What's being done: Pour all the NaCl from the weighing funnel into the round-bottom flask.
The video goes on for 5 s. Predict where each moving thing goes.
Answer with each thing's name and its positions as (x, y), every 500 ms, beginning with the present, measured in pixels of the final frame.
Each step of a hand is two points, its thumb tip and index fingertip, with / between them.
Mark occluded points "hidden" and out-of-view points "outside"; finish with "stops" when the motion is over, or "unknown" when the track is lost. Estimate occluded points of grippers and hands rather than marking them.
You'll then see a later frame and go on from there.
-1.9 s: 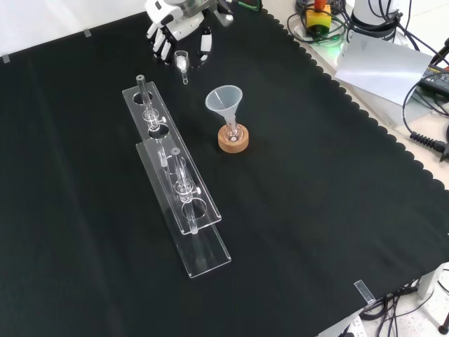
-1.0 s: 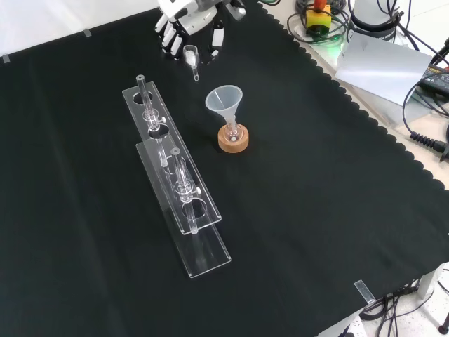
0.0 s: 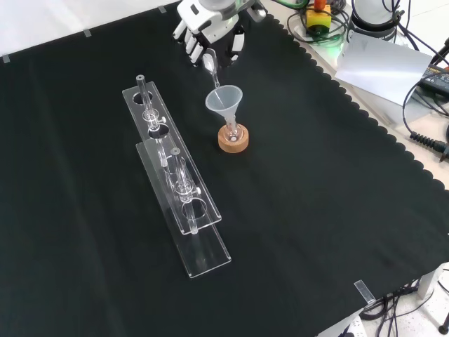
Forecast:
glass weighing funnel: (212, 66) (213, 66) (213, 67) (214, 67) (213, 65) (216, 67) (217, 68) (217, 69) (217, 71) stops
five-fingered robot hand: (226, 65)/(199, 65) (227, 66)/(199, 66) (227, 66)/(200, 67) (228, 66)/(201, 67) (227, 64)/(200, 65) (229, 64)/(203, 67) (230, 64)/(204, 68) (230, 65)/(204, 69) (229, 66)/(204, 71) (229, 66)/(205, 73) (229, 66)/(206, 75)

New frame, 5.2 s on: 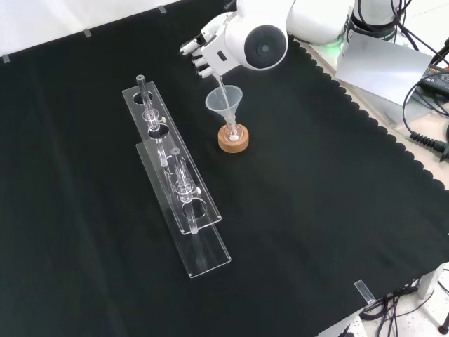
glass weighing funnel: (218, 75) (220, 77) (222, 78) (223, 79) (224, 80) (225, 81) (226, 83) (227, 84) (228, 82) (228, 80) (223, 72)
five-fingered robot hand: (229, 66)/(207, 76) (231, 67)/(208, 78) (232, 68)/(210, 80) (233, 68)/(211, 82) (233, 69)/(212, 83) (233, 69)/(214, 84) (234, 71)/(215, 87) (235, 72)/(216, 88) (236, 70)/(216, 86) (236, 69)/(216, 85) (232, 61)/(211, 77)

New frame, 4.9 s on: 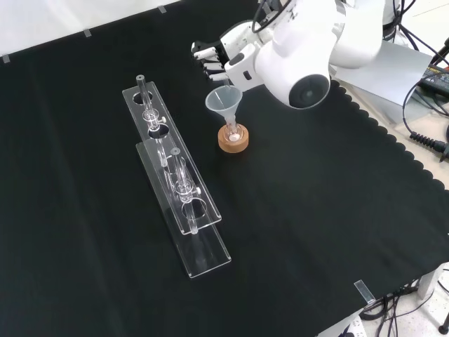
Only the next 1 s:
glass weighing funnel: (224, 73) (219, 70) (215, 66)
five-fingered robot hand: (233, 62)/(212, 78) (230, 60)/(207, 72) (227, 58)/(203, 66)

